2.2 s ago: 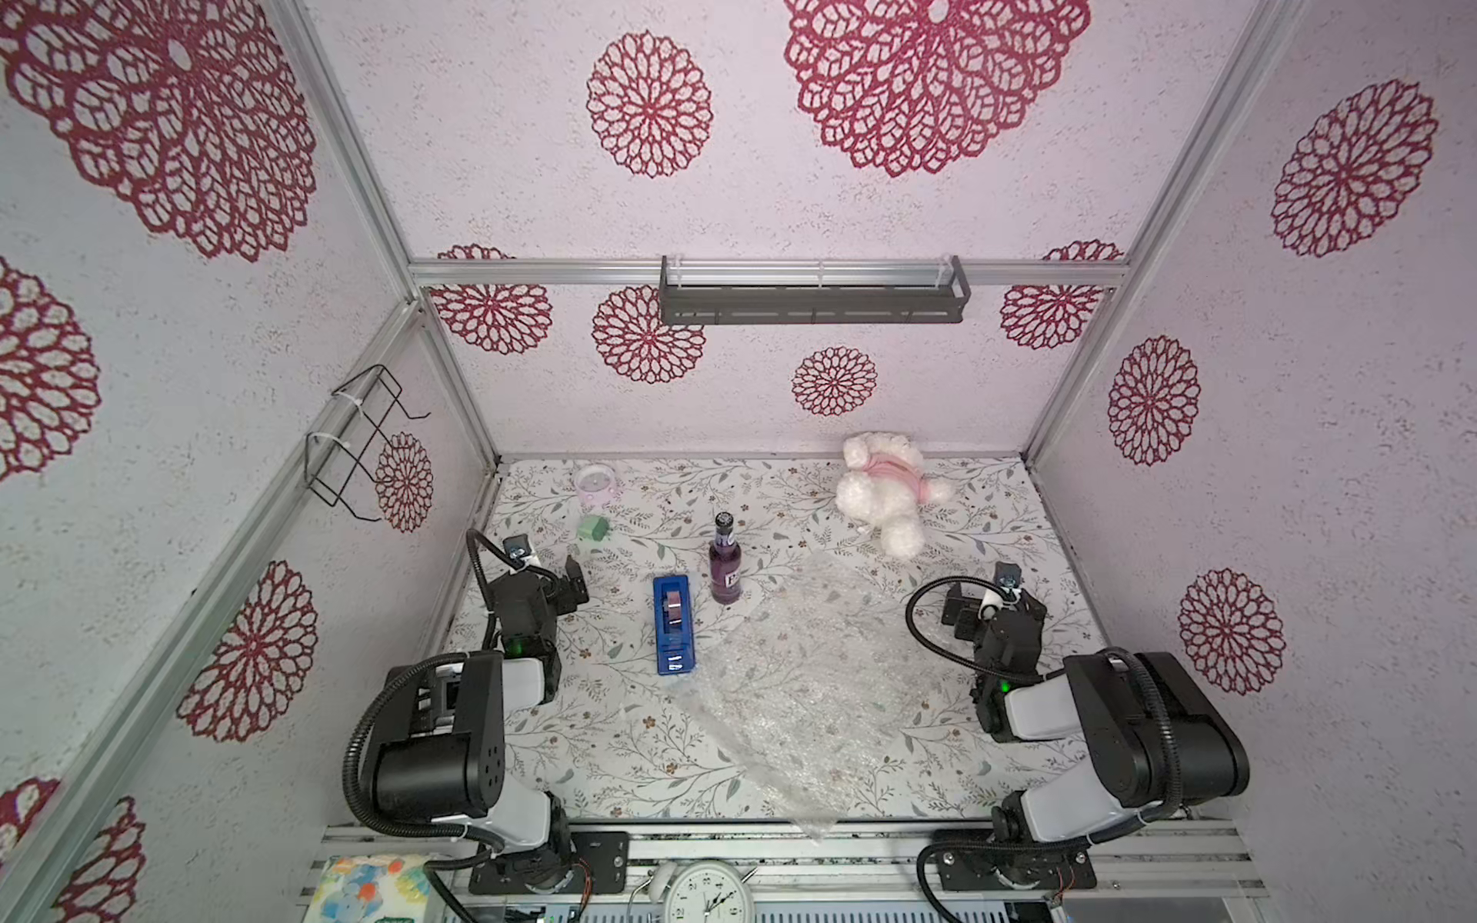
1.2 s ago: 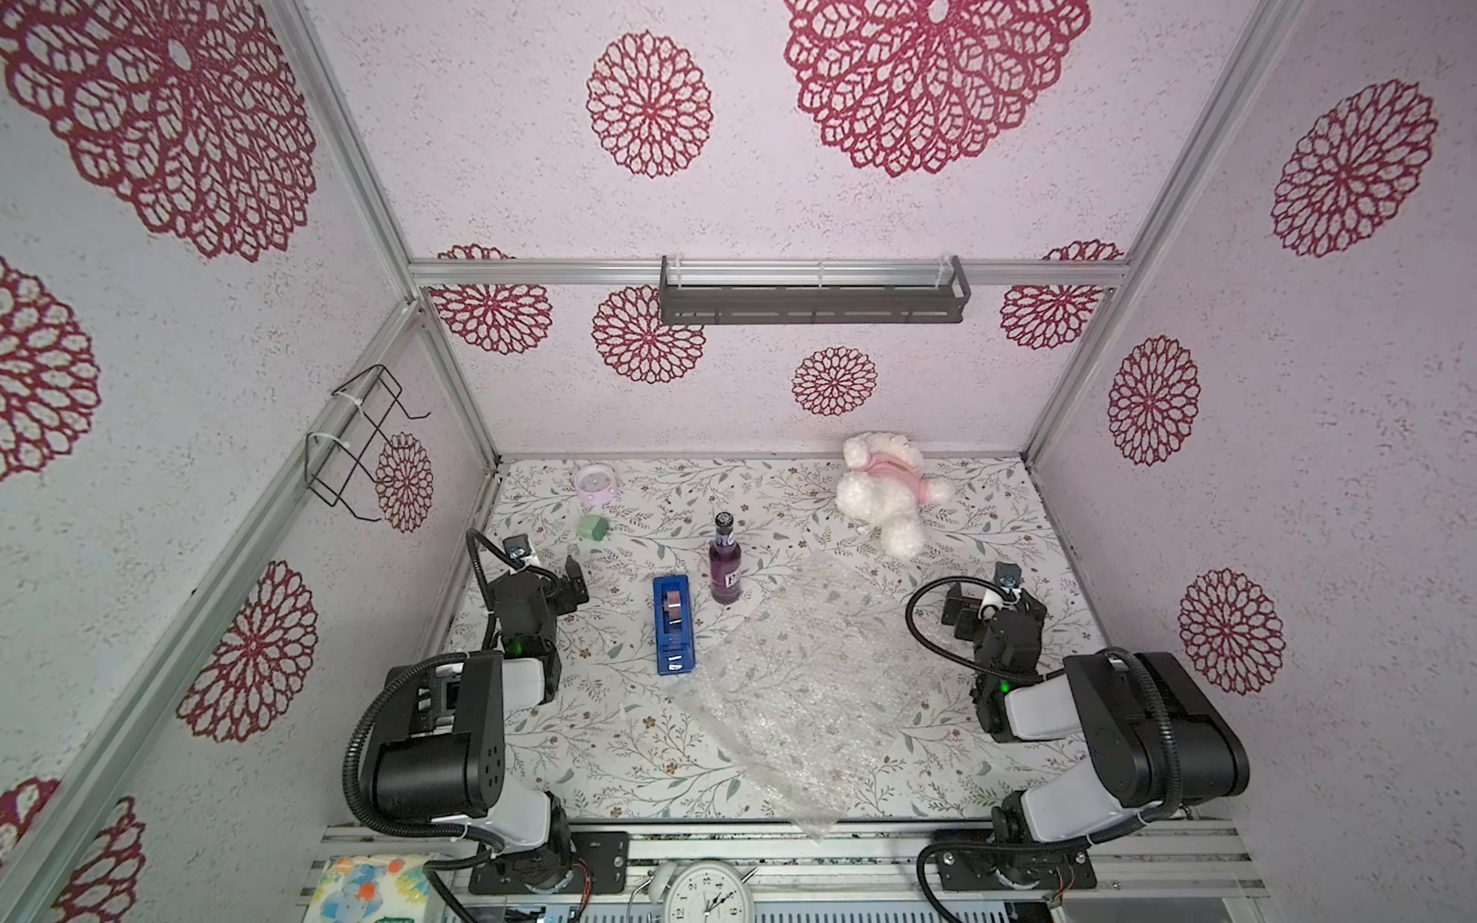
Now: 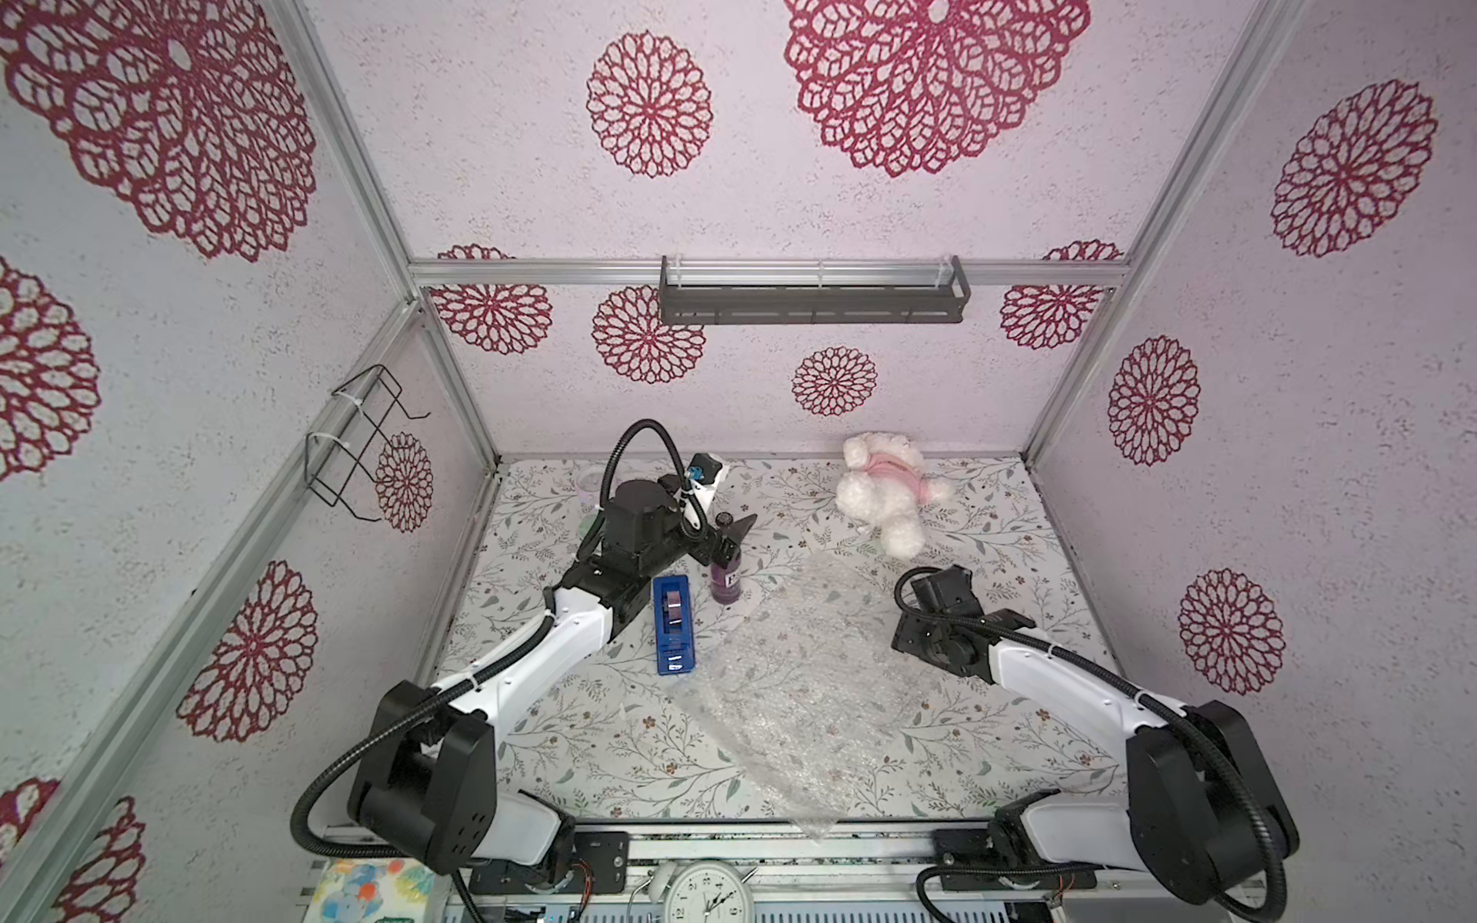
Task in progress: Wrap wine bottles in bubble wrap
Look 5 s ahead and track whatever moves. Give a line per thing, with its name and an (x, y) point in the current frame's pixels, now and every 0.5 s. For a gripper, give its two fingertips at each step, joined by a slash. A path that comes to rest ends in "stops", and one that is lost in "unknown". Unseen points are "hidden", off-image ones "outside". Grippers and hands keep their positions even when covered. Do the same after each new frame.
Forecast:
purple wine bottle: (725, 563) (725, 563) (725, 563) (723, 563) (714, 558) (723, 544) (748, 531) (748, 526) (790, 550) (822, 588) (818, 623)
robot's left gripper: (702, 482)/(751, 517) (719, 510)/(748, 531) (729, 516)/(742, 525) (728, 516)/(741, 525) (708, 515)/(722, 524) (713, 480)/(728, 488) (727, 463)/(740, 467) (730, 458)/(742, 460) (712, 475)/(740, 481) (711, 529)/(730, 525) (749, 596)/(768, 595)
robot's right gripper: (903, 632)/(942, 648) (906, 647)/(923, 653) (900, 628)/(904, 628) (850, 584)/(860, 583) (847, 581)/(879, 579) (832, 566)/(870, 558) (748, 552)/(781, 520) (739, 565)/(754, 542) (779, 588)/(796, 566) (861, 657)/(876, 631) (860, 669)/(872, 641)

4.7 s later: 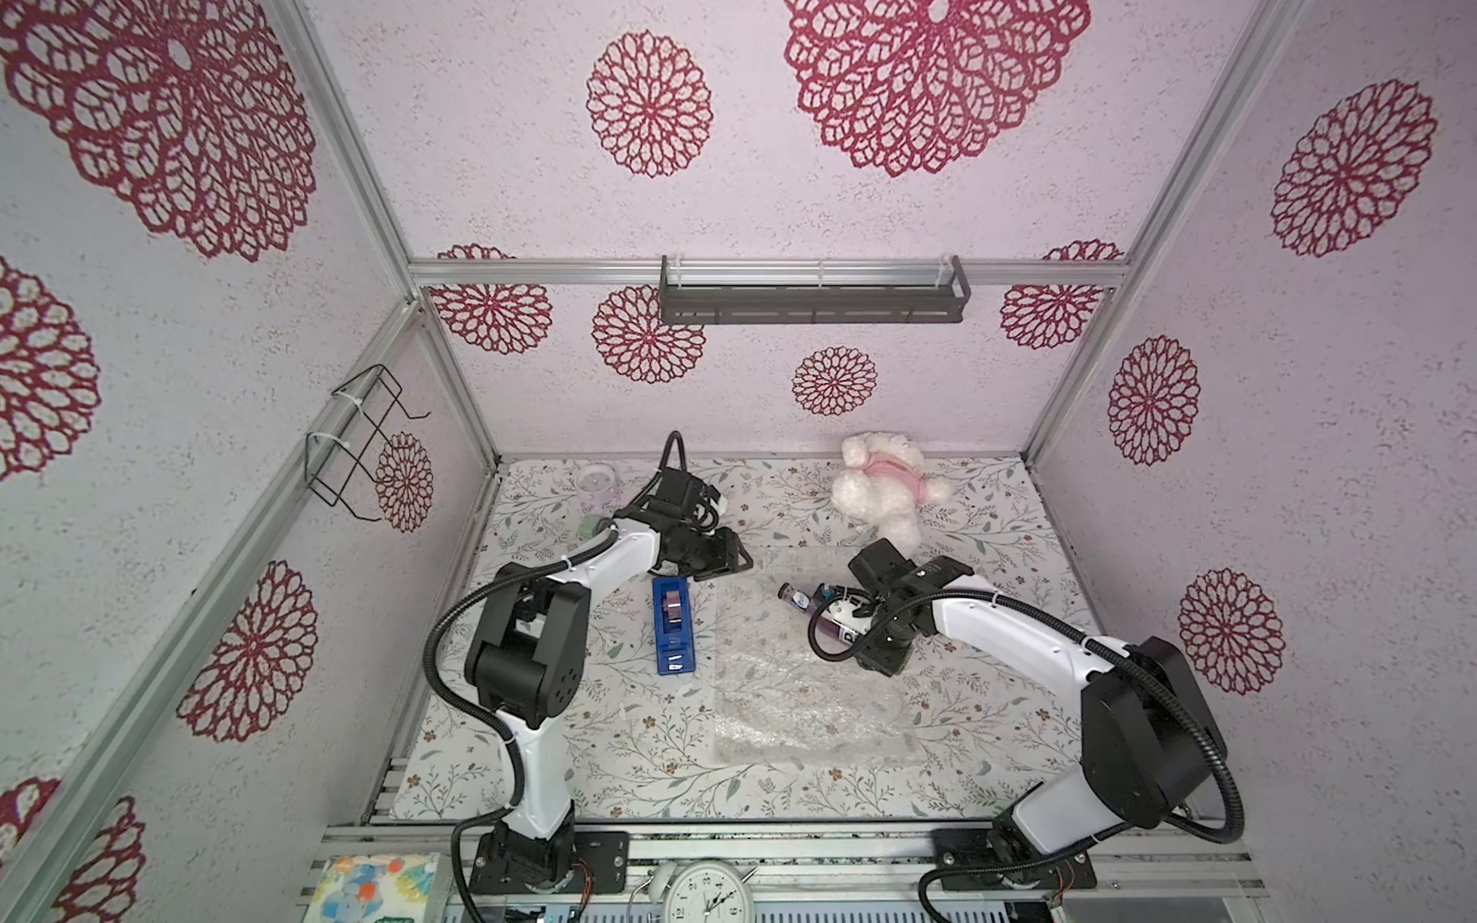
purple wine bottle: (826, 611) (812, 630) (792, 676) (793, 681) (794, 685) (801, 680) stops
robot's left gripper: (733, 568)/(752, 563) (739, 592)/(758, 591) (727, 575)/(747, 573) (727, 561)/(748, 560) (692, 542)/(718, 545) (710, 600)/(733, 628) (764, 676)/(773, 717) (777, 699)/(782, 741) (787, 715)/(790, 756) (791, 722)/(792, 741) (795, 721)/(795, 723)
robot's right gripper: (865, 665)/(878, 638) (851, 674)/(861, 645) (832, 701)/(832, 670) (835, 706)/(830, 675) (827, 703)/(824, 663) (825, 633)/(846, 602) (827, 624)/(854, 616) (817, 624)/(844, 620) (815, 625)/(840, 621) stops

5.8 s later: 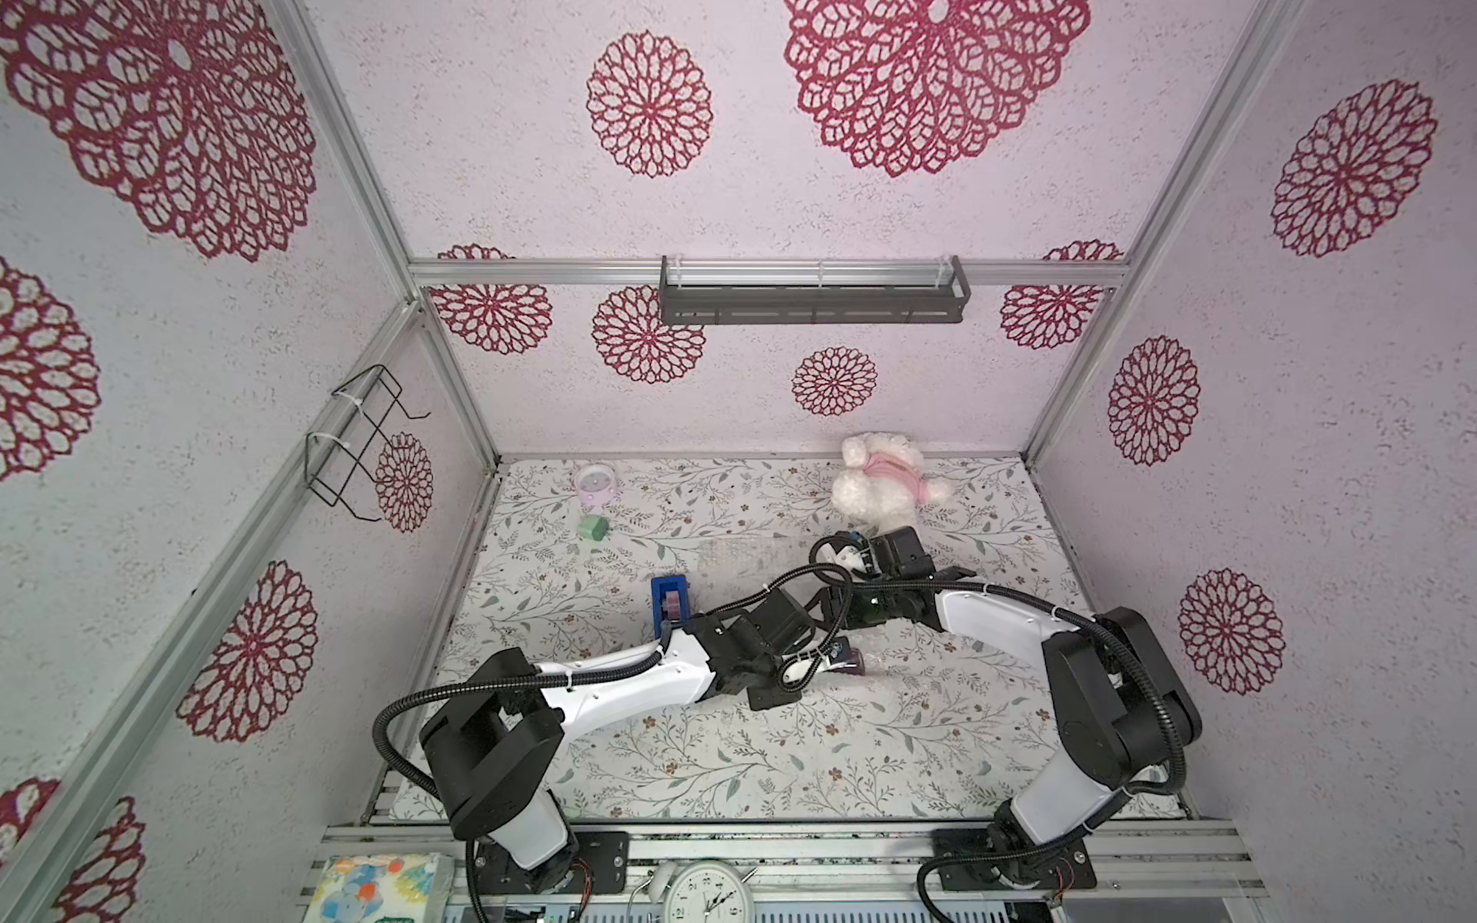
robot's left gripper: (790, 673)/(790, 675) (783, 658)/(784, 664) (785, 645)/(787, 651) (784, 623)/(787, 633) (779, 624)/(785, 638) (780, 626)/(787, 641) (780, 622)/(789, 643) (774, 611)/(787, 642) (780, 599)/(796, 637) (794, 639)/(805, 681) (798, 650)/(806, 679)
robot's right gripper: (801, 615)/(825, 612) (811, 620)/(835, 620) (816, 618)/(822, 618) (819, 629)/(821, 628) (837, 590)/(860, 588) (823, 609)/(841, 607) (817, 624)/(834, 622) (820, 633)/(838, 632) (823, 636)/(840, 634) (821, 636)/(838, 633) (825, 621)/(853, 616)

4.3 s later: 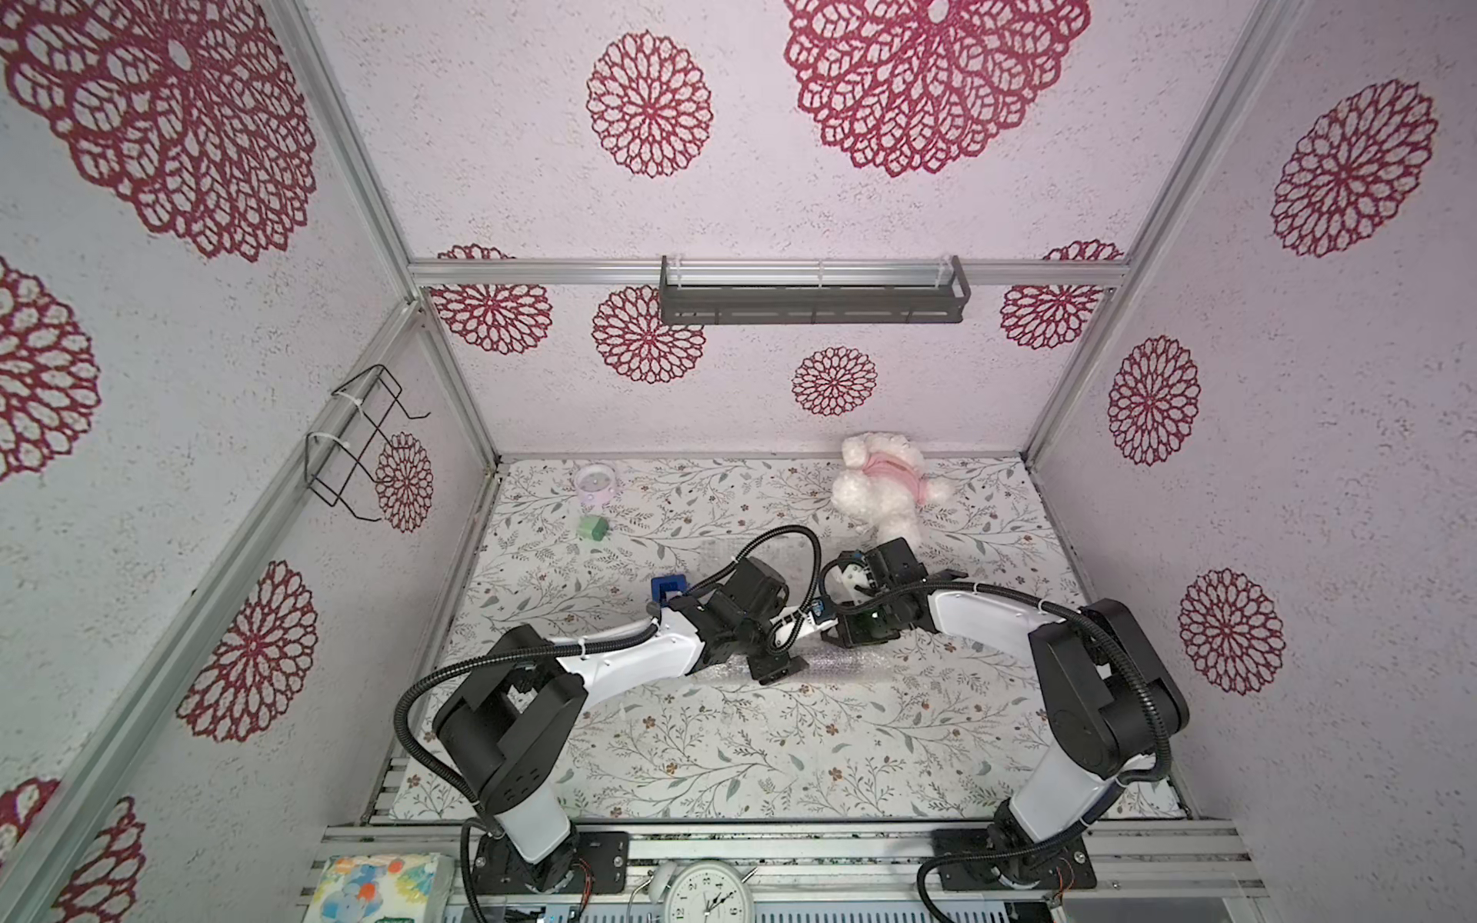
clear bubble wrap sheet: (796, 635) (796, 635) (796, 639) (794, 650) (792, 658) (791, 659) (790, 658) (791, 658) (800, 662) stops
robot's left gripper: (792, 626)/(805, 666) (796, 647)/(805, 679) (800, 652)/(809, 679) (800, 656)/(810, 673) (795, 668)/(806, 680) (793, 670)/(804, 681) (781, 655)/(795, 673) (744, 598)/(763, 623) (722, 619)/(736, 664) (770, 653)/(764, 702) (786, 656)/(777, 691)
robot's right gripper: (822, 637)/(840, 635) (819, 634)/(838, 631) (862, 605)/(891, 589) (836, 666)/(854, 622) (827, 699)/(827, 648) (817, 695)/(813, 658) (813, 700)/(812, 668) (807, 697)/(812, 670) stops

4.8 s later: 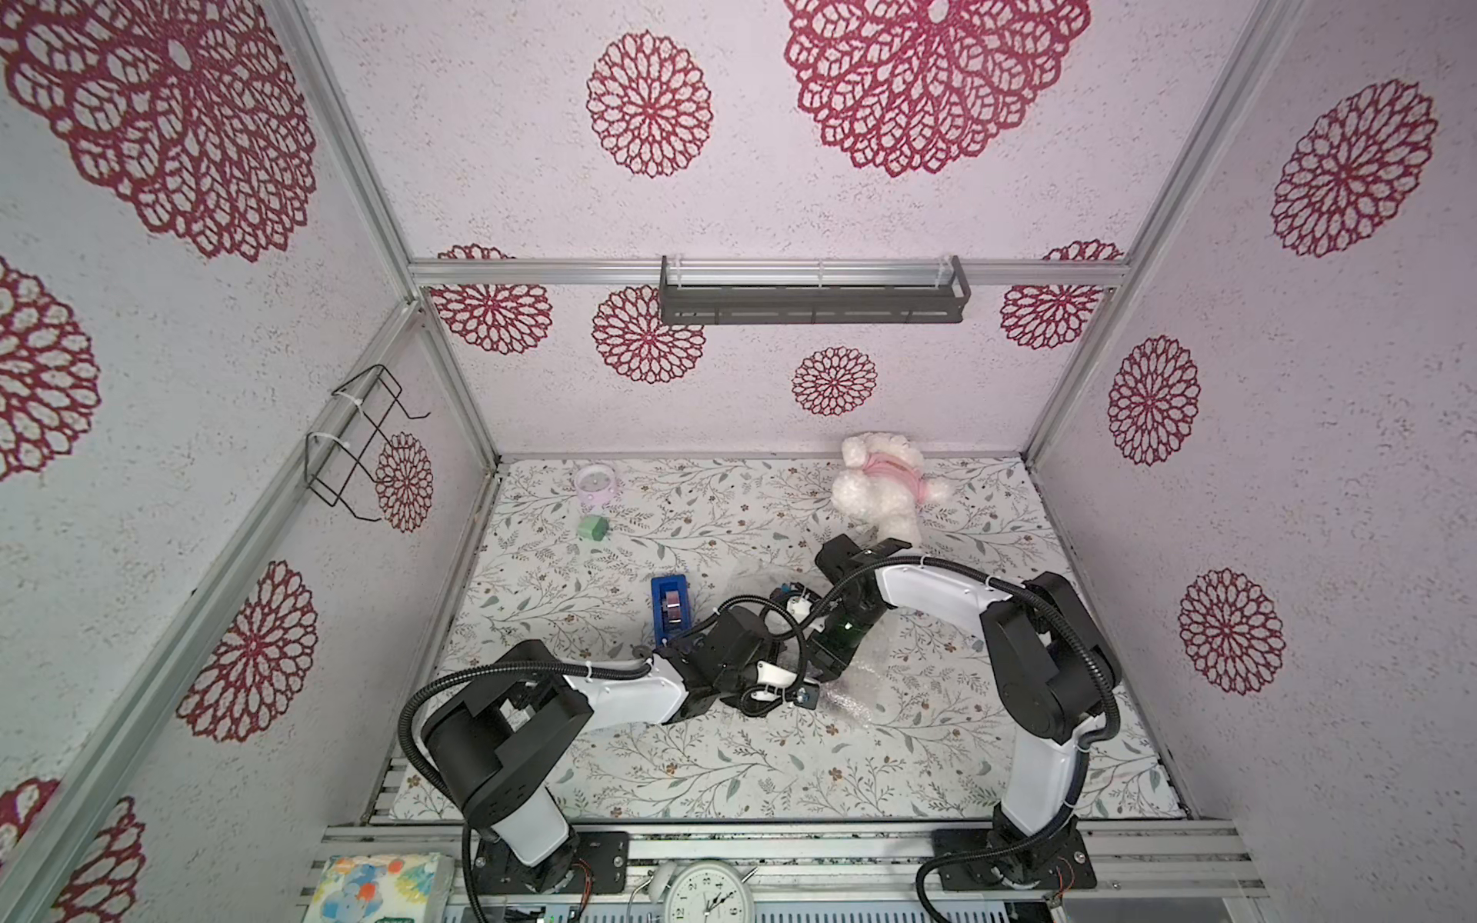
robot's left gripper: (784, 649)/(774, 692) (789, 661)/(782, 694) (796, 673)/(792, 705) (802, 670)/(808, 691) (802, 676)/(811, 690) (802, 678)/(811, 691) (791, 677)/(802, 694) (756, 615)/(779, 647) (693, 569)/(734, 602) (756, 633)/(765, 695) (787, 664)/(779, 718)
robot's right gripper: (801, 689)/(811, 673) (817, 687)/(835, 659) (884, 623)/(922, 599) (871, 681)/(896, 636) (837, 714)/(841, 660) (826, 705)/(827, 661) (824, 705)/(822, 670) (818, 713)/(819, 680) (814, 707)/(820, 683) stops

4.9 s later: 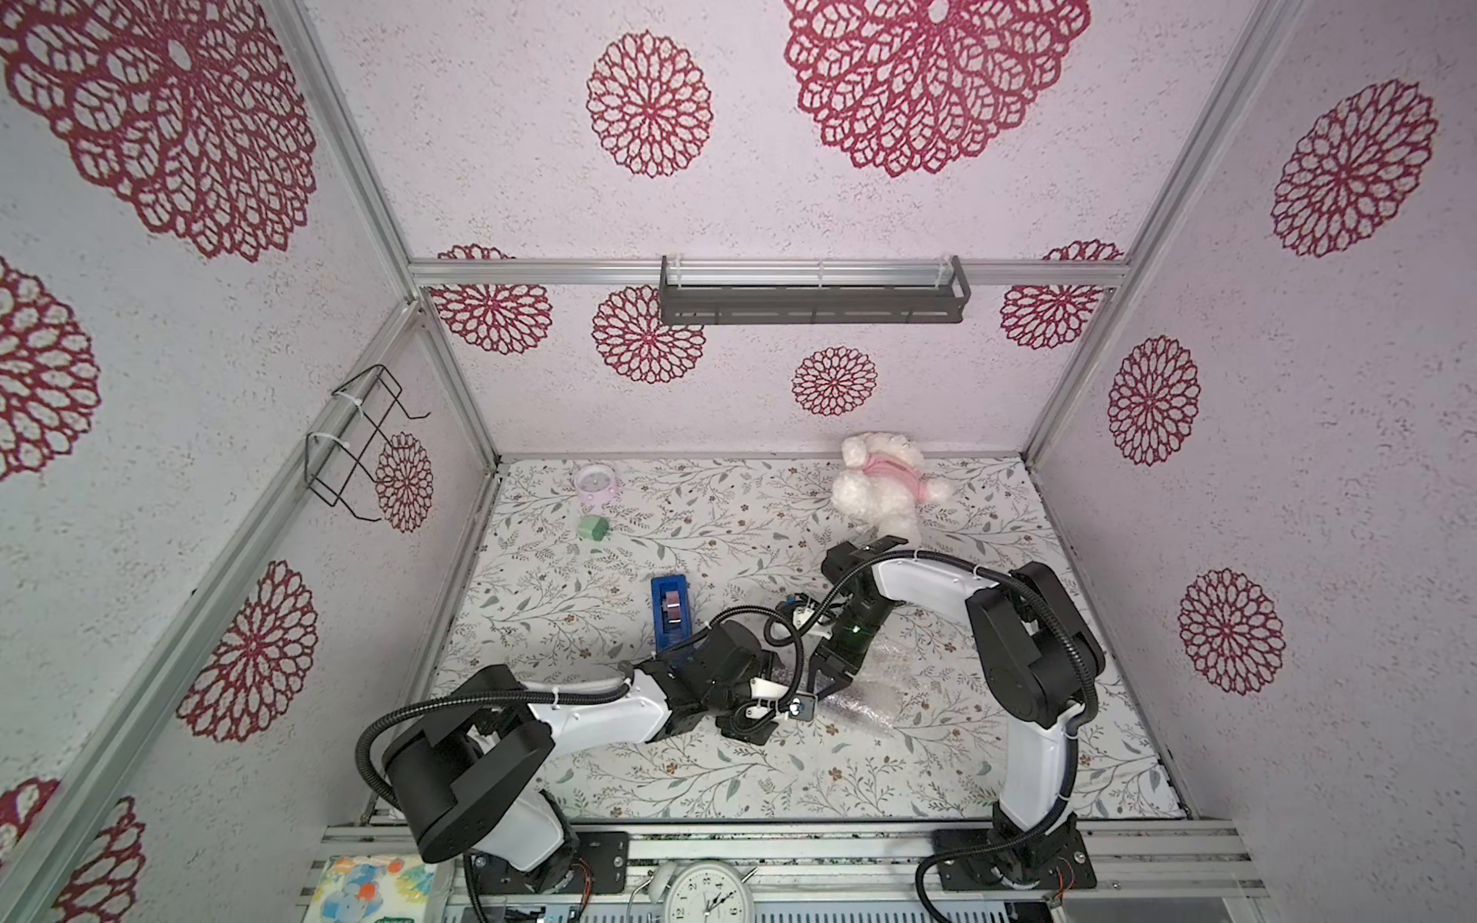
robot's left gripper: (782, 669)/(775, 723) (798, 662)/(788, 707) (801, 668)/(794, 703) (806, 677)/(801, 712) (807, 684)/(813, 710) (800, 691)/(811, 705) (795, 695)/(808, 704) (784, 687)/(800, 698) (744, 618)/(774, 643) (683, 572)/(728, 606) (752, 627)/(768, 686)
robot's right gripper: (812, 701)/(820, 686) (812, 700)/(820, 684) (812, 685)/(823, 660) (863, 639)/(891, 612) (898, 654)/(931, 621) (855, 713)/(863, 662) (832, 715)/(829, 664) (821, 707)/(818, 672) (821, 715)/(822, 681) (811, 709)/(818, 685) (805, 705)/(814, 691)

